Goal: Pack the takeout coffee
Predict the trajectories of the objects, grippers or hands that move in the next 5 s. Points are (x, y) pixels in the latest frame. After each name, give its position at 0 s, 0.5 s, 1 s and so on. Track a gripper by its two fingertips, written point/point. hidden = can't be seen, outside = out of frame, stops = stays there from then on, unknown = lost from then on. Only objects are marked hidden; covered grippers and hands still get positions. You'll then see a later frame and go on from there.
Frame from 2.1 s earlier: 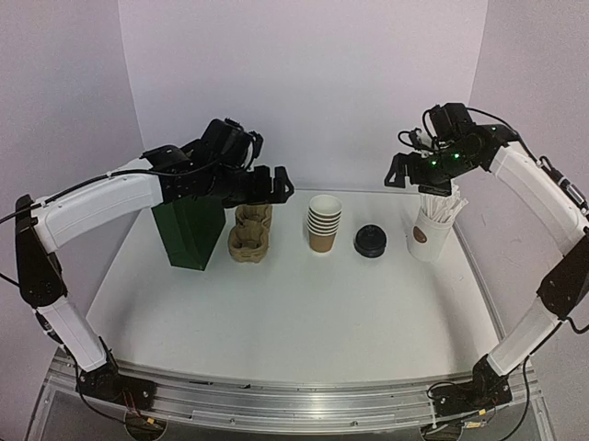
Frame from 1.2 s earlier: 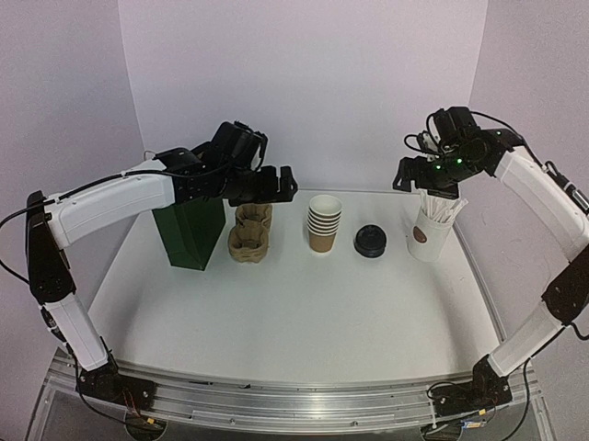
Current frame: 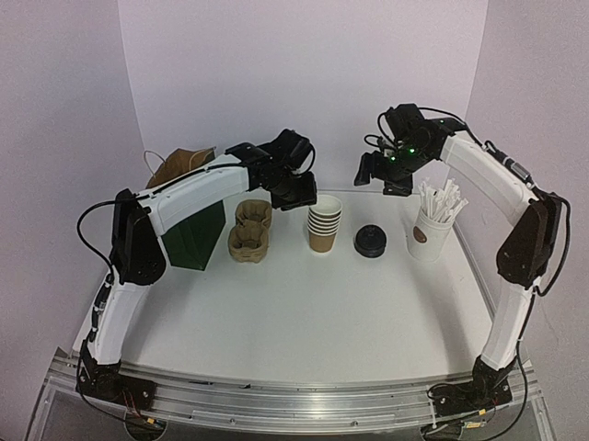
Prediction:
single brown paper cup: (325, 214) (325, 214) (326, 217) (327, 219) (327, 220) (327, 220) (328, 220) (327, 218) (324, 213) (325, 206) (328, 195)
robot's left gripper: (299, 203)/(313, 200) (301, 206)/(313, 203) (307, 212)/(314, 210) (308, 209)/(310, 208) (304, 207)/(314, 204) (308, 209)/(314, 208) (311, 213)/(311, 213) (309, 210)/(309, 210) (306, 203)/(306, 203) (306, 195)/(307, 195) (309, 187)/(309, 187)

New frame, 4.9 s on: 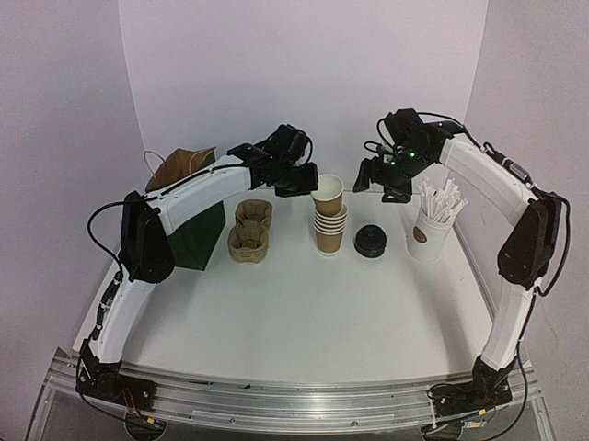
single brown paper cup: (328, 196) (330, 191) (332, 187) (334, 243) (324, 288) stops
robot's left gripper: (309, 187)/(309, 187) (312, 182)/(313, 182) (306, 161)/(306, 161) (315, 247)/(316, 247) (308, 270)/(309, 270) (302, 275)/(316, 279) (296, 270)/(312, 274) (296, 257)/(313, 260) (291, 246)/(315, 251) stops
robot's right gripper: (355, 190)/(382, 200) (354, 189)/(382, 200) (355, 185)/(383, 195) (370, 198)/(401, 204) (361, 223)/(389, 225) (355, 233)/(383, 234) (345, 228)/(372, 229) (349, 226)/(378, 224) (353, 234)/(383, 230) stops

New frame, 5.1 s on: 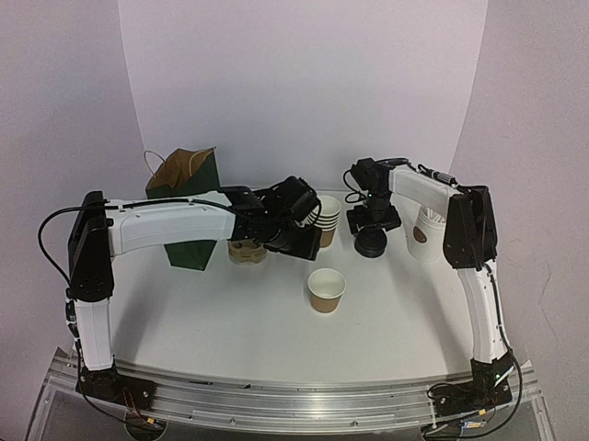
black cup lid: (371, 238) (371, 238) (371, 238) (372, 239) (374, 237) (376, 234) (380, 232) (361, 247) (341, 267) (332, 275) (328, 279)
robot's left gripper: (292, 243)/(317, 248) (295, 239)/(319, 245) (296, 240)/(321, 246) (298, 239)/(322, 245) (297, 239)/(321, 245) (296, 238)/(320, 244) (279, 230)/(303, 236) (253, 225)/(277, 228) (247, 232)/(271, 233) (242, 235)/(267, 236) (241, 235)/(266, 235)
robot's right gripper: (356, 235)/(387, 230) (358, 235)/(387, 231) (361, 237)/(389, 233) (361, 237)/(387, 234) (363, 234)/(389, 231) (364, 227)/(391, 226) (369, 221)/(396, 221) (346, 241)/(376, 237) (323, 264)/(353, 257) (315, 272)/(344, 264) (314, 278)/(342, 270)

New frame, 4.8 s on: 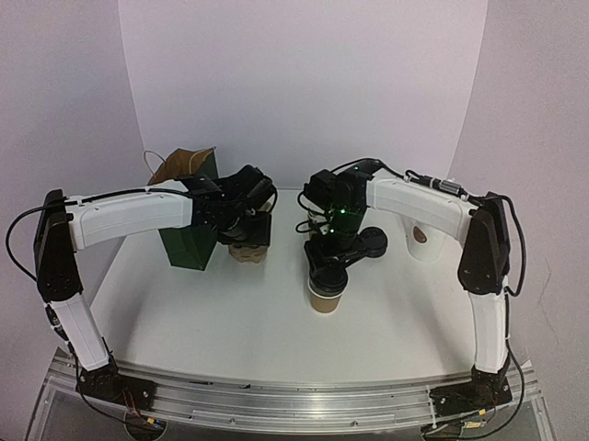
robot's left gripper: (241, 235)/(266, 235) (241, 235)/(266, 235) (240, 237)/(265, 238) (240, 239)/(264, 240) (240, 239)/(264, 240) (240, 238)/(264, 239) (241, 237)/(265, 239) (241, 238)/(265, 239) (241, 238)/(265, 239) (244, 242)/(268, 243) (250, 245)/(274, 246)

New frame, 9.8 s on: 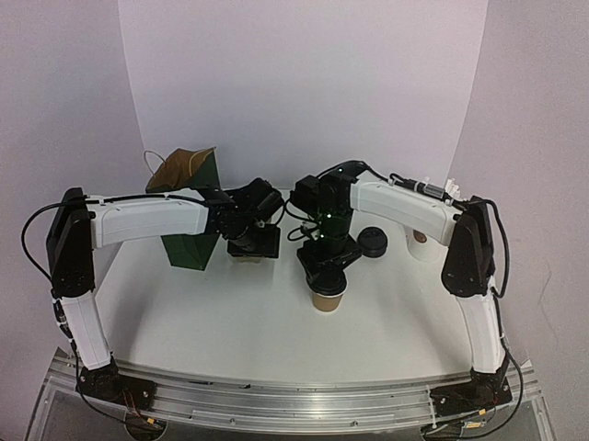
robot's right gripper: (311, 280)/(341, 268) (312, 280)/(342, 268) (313, 282)/(343, 269) (316, 287)/(345, 274) (320, 290)/(349, 276) (321, 290)/(350, 277) (321, 289)/(350, 276) (322, 292)/(350, 280) (321, 289)/(350, 277) stops

